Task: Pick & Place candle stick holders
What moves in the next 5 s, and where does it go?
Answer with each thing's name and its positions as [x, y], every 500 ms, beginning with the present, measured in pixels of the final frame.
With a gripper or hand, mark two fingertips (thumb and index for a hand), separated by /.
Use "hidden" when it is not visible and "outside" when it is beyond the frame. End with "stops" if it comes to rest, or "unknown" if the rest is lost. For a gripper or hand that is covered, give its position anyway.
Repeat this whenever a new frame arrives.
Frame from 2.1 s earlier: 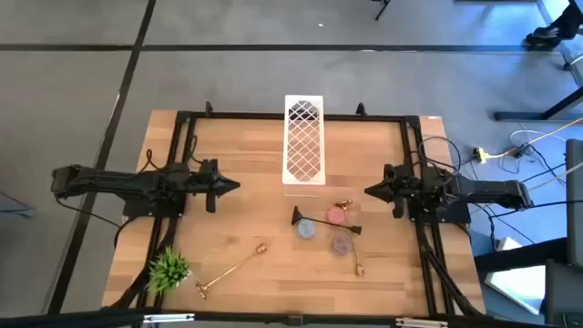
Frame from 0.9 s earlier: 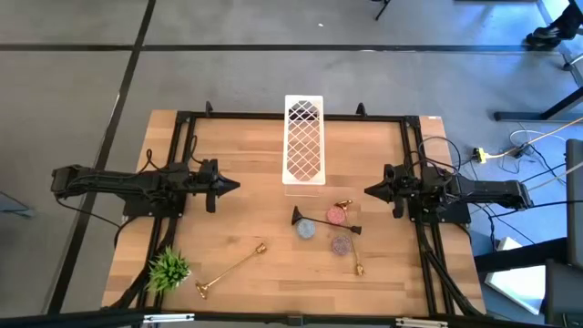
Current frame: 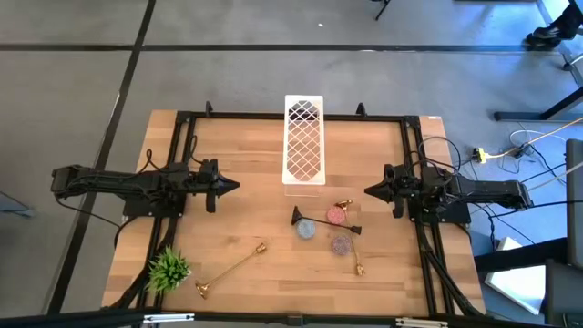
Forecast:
robot's left gripper: [240, 185]/[240, 185] [240, 185]/[240, 185] [235, 159]/[235, 159] [225, 148]/[225, 148] [222, 141]/[222, 141] [222, 140]/[222, 140] [223, 142]/[223, 142] [225, 143]/[225, 143] [227, 147]/[227, 147] [228, 149]/[228, 149] [230, 152]/[230, 152]
robot's right gripper: [364, 191]/[364, 191] [364, 191]/[364, 191] [364, 191]/[364, 191] [364, 180]/[364, 180] [364, 180]/[364, 180] [396, 148]/[396, 148] [419, 141]/[419, 141] [386, 144]/[386, 144] [336, 189]/[336, 188] [326, 221]/[326, 218] [323, 239]/[326, 226]

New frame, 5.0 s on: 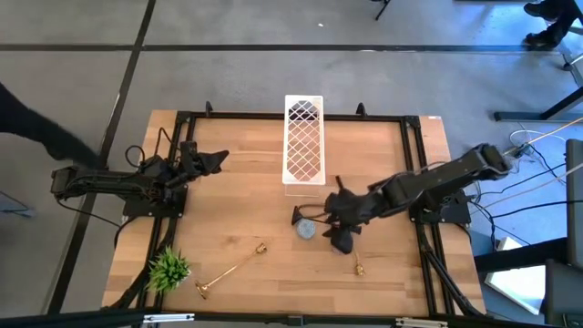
black candlestick holder: [325, 221] [325, 221] [325, 221] [326, 224] [327, 227] [321, 225] [304, 215] [288, 186] [283, 131] [284, 127] [278, 167]
robot's left gripper: [230, 152]/[230, 152] [230, 153]/[230, 153] [230, 154]/[230, 154] [230, 154]/[230, 154] [231, 156]/[231, 156] [231, 157]/[231, 157] [231, 159]/[231, 159] [228, 158]/[228, 158] [227, 157]/[227, 157] [227, 167]/[227, 167] [223, 189]/[223, 189]
robot's right gripper: [323, 237]/[326, 225] [323, 240]/[326, 227] [319, 231]/[322, 219] [319, 231]/[323, 218] [318, 229]/[322, 219] [320, 232]/[320, 231] [306, 229]/[306, 228] [275, 183]/[275, 182] [272, 118]/[273, 118] [271, 128]/[271, 127] [277, 164]/[277, 163]

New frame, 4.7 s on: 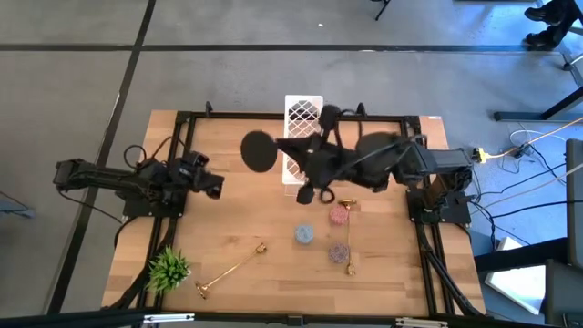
black candlestick holder: [273, 152] [281, 179] [297, 190] [296, 199] [295, 207] [294, 210] [292, 208] [291, 208] [292, 204] [295, 186] [295, 167]
small white ball: hidden hidden hidden hidden hidden hidden [290, 23] [289, 31] [286, 41] [280, 39] [277, 38]
robot's left gripper: [225, 181]/[225, 181] [231, 206]/[231, 206] [256, 201]/[256, 201] [267, 182]/[267, 182] [263, 212]/[263, 208] [273, 219]/[274, 214] [276, 218]/[275, 211] [276, 222]/[276, 216] [276, 225]/[276, 224] [286, 216]/[285, 216] [291, 186]/[291, 185]
robot's right gripper: [276, 143]/[276, 142] [276, 177]/[276, 177] [290, 186]/[290, 186] [295, 196]/[295, 195] [288, 206]/[288, 206] [288, 207]/[288, 206] [288, 205]/[288, 204] [287, 205]/[287, 204] [287, 205]/[287, 204] [282, 191]/[286, 181] [286, 173]/[295, 161]

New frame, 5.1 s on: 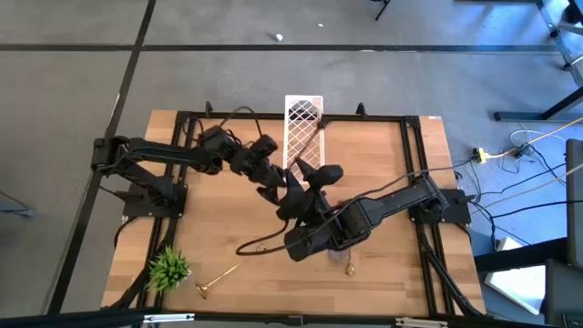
black candlestick holder: [292, 162] [271, 131] [249, 110] [234, 102] [257, 94] [283, 91] [309, 105] [312, 108] [319, 115] [326, 119] [329, 120]
hand on the left: outside outside outside outside outside outside outside outside outside [285, 25]/[288, 28] [279, 43]/[282, 47]
robot's left gripper: [290, 181]/[289, 181] [274, 154]/[273, 154] [251, 132]/[250, 132] [239, 129]/[239, 129] [261, 118]/[261, 119] [296, 116]/[296, 116] [315, 127]/[316, 127] [314, 124]/[314, 125] [320, 134]/[320, 134] [334, 145]/[334, 145] [330, 142]/[330, 142]
robot's right gripper: [286, 171]/[296, 160] [282, 179]/[294, 167] [278, 178]/[291, 169] [277, 212]/[282, 196] [302, 190]/[305, 180] [340, 153]/[341, 147] [341, 126]/[342, 120] [327, 102]/[327, 98] [322, 107]/[322, 104] [321, 110]/[320, 107] [321, 112]/[320, 109]

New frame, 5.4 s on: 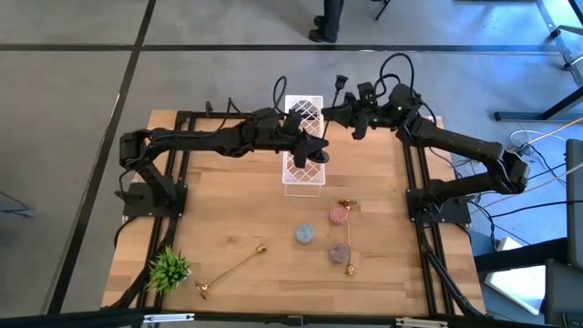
black candlestick holder: [329, 121] [320, 107] [311, 92] [303, 80] [305, 77] [304, 83] [306, 83] [307, 86] stops
robot's left gripper: [327, 142]/[327, 143] [290, 120]/[294, 123] [274, 111]/[278, 114] [265, 99]/[269, 102] [261, 95]/[265, 98] [262, 99]/[266, 102] stops
robot's right gripper: [321, 111]/[320, 111] [321, 100]/[321, 100] [299, 93]/[299, 92] [296, 71]/[297, 70] [299, 66]/[299, 66] [299, 74]/[299, 73] [301, 73]/[301, 73] [302, 76]/[302, 76] [302, 76]/[303, 75] [302, 78]/[303, 77] [299, 79]/[300, 78]

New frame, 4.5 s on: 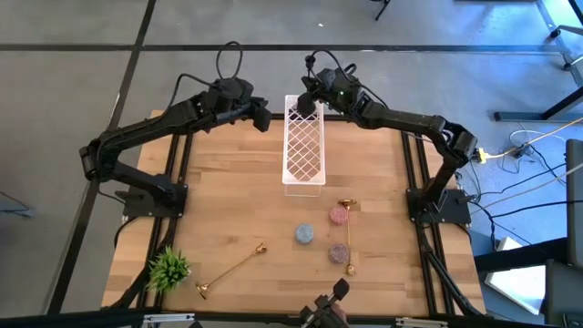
hand on the right: [321, 318]/[332, 304] [317, 318]/[329, 304] [317, 320]/[330, 306] [320, 321]/[333, 308] [324, 322]/[337, 310] [327, 324]/[339, 314] [330, 325]/[341, 319] outside outside outside outside
robot's left gripper: [264, 100]/[267, 102] [264, 99]/[267, 101] [264, 99]/[267, 101] [264, 99]/[267, 102] [264, 99]/[267, 102] [265, 99]/[267, 101] [266, 101]/[269, 103] [268, 105]/[271, 107] [269, 117]/[271, 119] [277, 136]/[279, 138] [286, 175]/[288, 178]
robot's right gripper: [302, 78]/[303, 77] [299, 79]/[300, 78] [297, 80]/[299, 79] [297, 80]/[300, 78] [297, 81]/[304, 76] [298, 86]/[306, 80] [299, 93]/[307, 87] [311, 105]/[319, 99] [328, 155]/[331, 146] [356, 190]/[355, 179] [363, 218]/[363, 206]

